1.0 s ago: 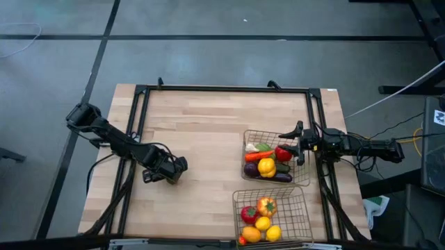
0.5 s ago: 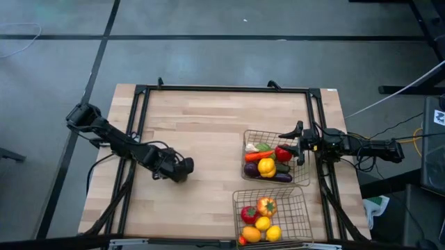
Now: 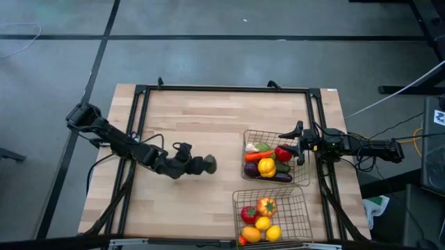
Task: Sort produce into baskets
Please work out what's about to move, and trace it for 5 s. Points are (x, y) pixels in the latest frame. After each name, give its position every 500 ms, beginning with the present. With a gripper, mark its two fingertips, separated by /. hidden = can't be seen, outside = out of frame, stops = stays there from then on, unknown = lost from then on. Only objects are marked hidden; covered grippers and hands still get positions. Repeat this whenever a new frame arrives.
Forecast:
dark green avocado: (210, 164) (233, 165) (264, 193) (256, 214) (256, 210) stops
robot's left gripper: (206, 165)/(212, 165) (229, 161)/(232, 167) (262, 188)/(265, 198) (255, 211)/(258, 221) (255, 204)/(256, 216) (254, 201)/(256, 218) (247, 174)/(247, 193) (197, 117)/(200, 135) (178, 125)/(181, 138) (172, 124)/(175, 136) (175, 128)/(176, 141)

